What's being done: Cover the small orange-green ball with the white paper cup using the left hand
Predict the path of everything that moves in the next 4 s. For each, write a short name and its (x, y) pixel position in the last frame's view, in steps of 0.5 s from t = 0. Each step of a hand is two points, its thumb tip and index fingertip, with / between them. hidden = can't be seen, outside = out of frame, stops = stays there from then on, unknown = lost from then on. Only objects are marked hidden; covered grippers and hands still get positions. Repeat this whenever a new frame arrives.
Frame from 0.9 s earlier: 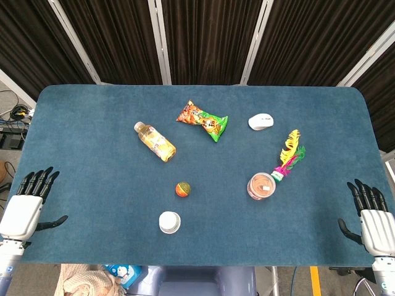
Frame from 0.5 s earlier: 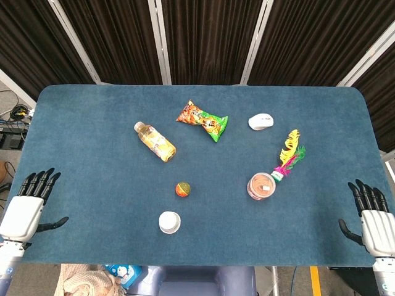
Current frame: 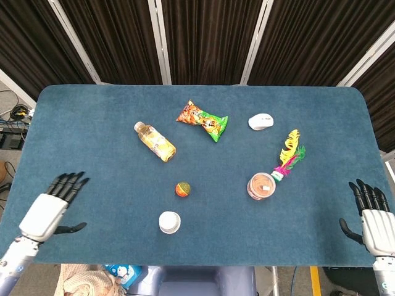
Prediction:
white paper cup: (170, 223) (170, 223) (170, 223) (170, 223) (170, 223) (172, 219) (179, 194) (182, 188) (184, 189)
left hand: (86, 224)/(89, 179) (125, 237)/(146, 197) (148, 237)/(172, 203) (161, 235)/(183, 205) (167, 233)/(185, 207) (170, 228)/(186, 202) (178, 203)/(191, 176) (182, 195)/(193, 170) (175, 199)/(189, 165)

